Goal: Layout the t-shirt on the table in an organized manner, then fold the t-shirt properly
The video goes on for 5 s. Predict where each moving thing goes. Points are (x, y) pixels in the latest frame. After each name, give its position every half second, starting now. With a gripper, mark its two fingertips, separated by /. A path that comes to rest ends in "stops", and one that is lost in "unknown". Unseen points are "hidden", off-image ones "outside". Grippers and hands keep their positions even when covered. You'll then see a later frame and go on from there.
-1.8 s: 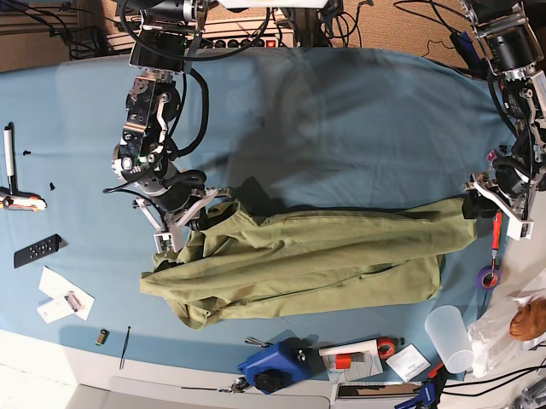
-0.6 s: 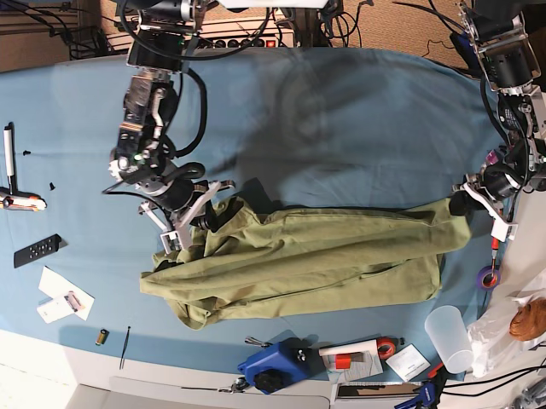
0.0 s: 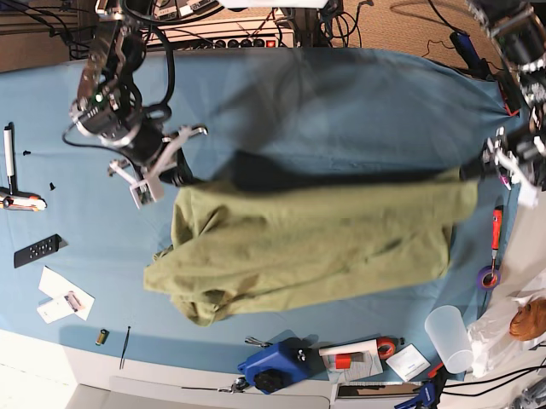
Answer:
olive green t-shirt: (303, 243) (300, 218) (295, 200) (290, 185) (292, 166) (294, 153) (294, 153) (294, 153) (294, 153) (307, 159) (315, 169)
robot's left gripper: (469, 184)/(468, 185) (475, 154)/(474, 154) (477, 150)/(476, 150) (471, 109)/(470, 109) (475, 90)/(467, 88) (523, 123)/(509, 118) (494, 171)/(478, 168) (486, 172)/(471, 172) (465, 172)/(464, 172) (487, 235)/(486, 235) (478, 272)/(477, 272)
robot's right gripper: (191, 174)/(190, 174) (179, 137)/(178, 137) (148, 105)/(147, 106) (147, 80)/(146, 80) (147, 69)/(146, 69) (151, 66)/(143, 70) (156, 69)/(148, 73) (155, 78)/(147, 82) (155, 80)/(147, 83) (155, 82)/(147, 85) (143, 87)/(135, 91)

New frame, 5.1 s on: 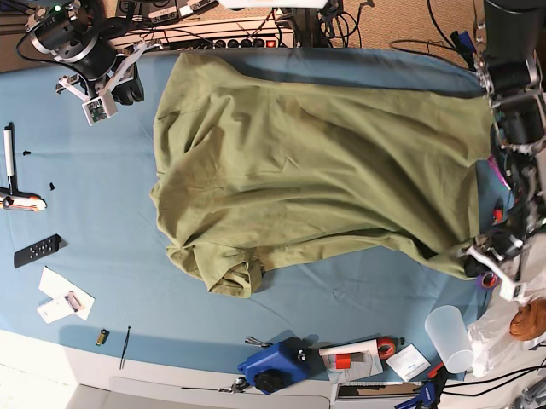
olive green t-shirt: (316, 171) (318, 175) (320, 178) (325, 181) (331, 185) stops
small purple tube: (498, 170) (498, 170) (498, 170) hidden hidden hidden (502, 187) stops
robot's left gripper: (475, 278)/(474, 278) (483, 273)/(465, 274) (465, 239)/(448, 233) (487, 254)/(468, 248) (489, 268)/(470, 262) (477, 278)/(458, 271) (486, 267)/(467, 261) outside outside stops
robot's right gripper: (143, 87)/(135, 91) (143, 88)/(135, 91) (143, 90)/(135, 93) (143, 90)/(135, 93) (143, 90)/(135, 93) (143, 90)/(135, 94) (127, 131)/(119, 134) (124, 191)/(118, 192) (174, 209)/(164, 212) (185, 212)/(173, 214) (181, 240)/(180, 240)

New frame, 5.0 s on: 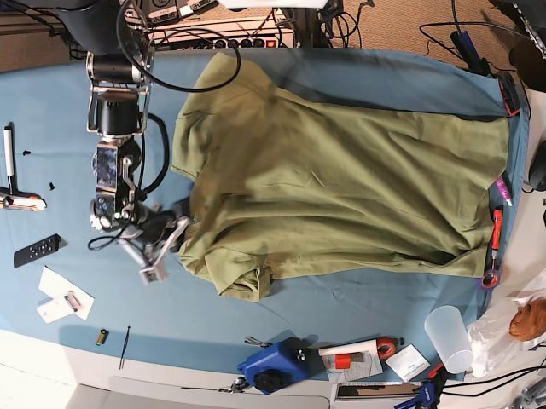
robot's left gripper: outside (539, 205)/(524, 207) (517, 175)/(503, 175) (518, 154)/(505, 153) outside outside (532, 119)/(520, 120) (511, 136)/(496, 136) (497, 135)/(493, 135) (489, 131)/(488, 131) (497, 134)/(482, 134)
robot's right gripper: (181, 240)/(180, 240) (149, 281)/(149, 281) (124, 274)/(112, 276) (117, 196)/(107, 197) (170, 118)/(164, 119) (226, 88)/(220, 90) (234, 84)/(228, 87) (234, 84)/(228, 87) (231, 86)/(231, 86) (216, 94)/(215, 94) (207, 81)/(206, 81)

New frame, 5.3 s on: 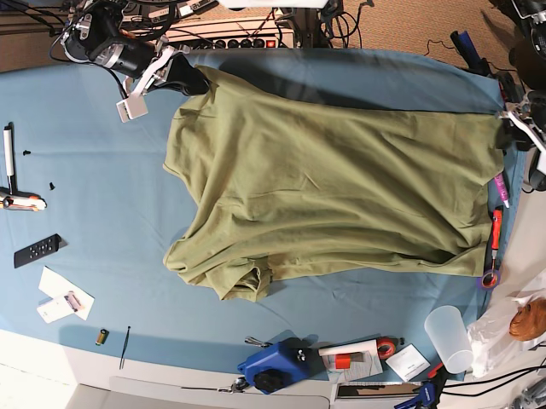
olive green t-shirt: (328, 187) (328, 187) (328, 187) (328, 186) (326, 179) (324, 174) (317, 189) (315, 201) (316, 209) stops
robot's left gripper: (521, 152)/(504, 151) (516, 141)/(498, 139) (504, 137)/(487, 135) (497, 129)/(495, 129) (500, 113)/(499, 113) (508, 114)/(506, 114) (505, 162)/(503, 162) (505, 180)/(504, 180) (506, 191)/(505, 191) (496, 204)/(495, 204) (509, 207)/(492, 208)
robot's right gripper: (207, 81)/(207, 81) (207, 81)/(206, 81) (206, 81)/(205, 81) (208, 84)/(207, 85) (187, 85)/(186, 86) (174, 86)/(173, 86) (172, 123)/(171, 123) (183, 180)/(182, 181) (185, 207)/(184, 208) (186, 204)/(185, 204) (193, 215)/(180, 219)

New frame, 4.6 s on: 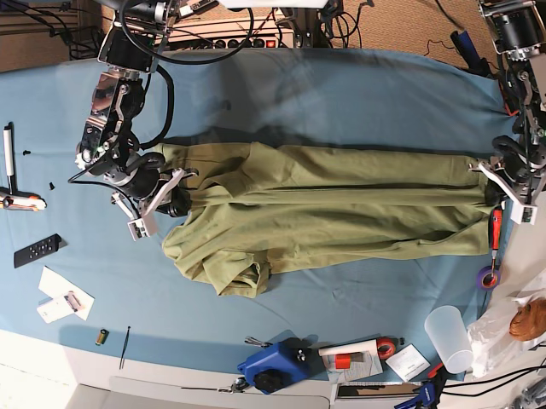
robot's left gripper: (494, 207)/(492, 207) (506, 199)/(489, 200) outside/(530, 196) (542, 163)/(525, 165) (542, 164)/(525, 165) (534, 164)/(518, 166) (487, 165)/(466, 166) (478, 167)/(460, 173) (471, 177)/(470, 178) (462, 167)/(461, 168) (467, 161)/(466, 162)
robot's right gripper: (186, 205)/(185, 205) (185, 229)/(173, 232) (129, 182)/(118, 182) (162, 135)/(151, 134) (191, 154)/(184, 153) (180, 168)/(180, 168) (178, 164)/(178, 164) (174, 160)/(174, 160) (173, 159)/(173, 159) (153, 161)/(153, 161) (157, 159)/(150, 158)

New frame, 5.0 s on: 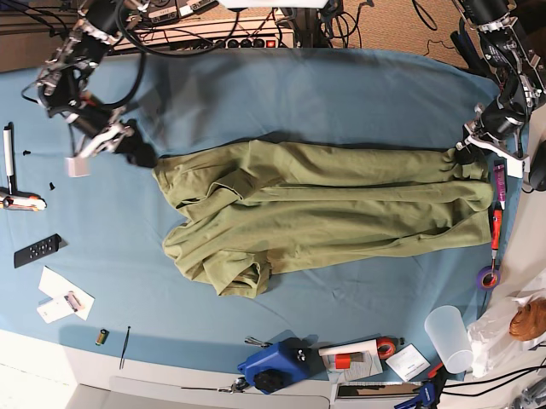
olive green t-shirt: (314, 208) (313, 207) (313, 207) (310, 204) (304, 198) (299, 193) (293, 180) (290, 172) stops
robot's left gripper: (467, 161)/(466, 162) (467, 161)/(466, 162) (465, 162)/(464, 162) (455, 155)/(454, 156) (462, 140)/(460, 140) (462, 138)/(461, 139) (462, 129)/(461, 129) (470, 115)/(463, 117) (494, 113)/(480, 115) (489, 163)/(473, 160) (469, 202)/(452, 193)
robot's right gripper: (157, 159)/(150, 158) (164, 169)/(155, 170) (189, 159)/(188, 159) (149, 154)/(148, 154) (135, 149)/(134, 149) (124, 145)/(123, 145) (124, 118)/(123, 118) (127, 115)/(123, 115) (119, 129)/(112, 129) (112, 150)/(105, 150) (109, 160)/(102, 160)

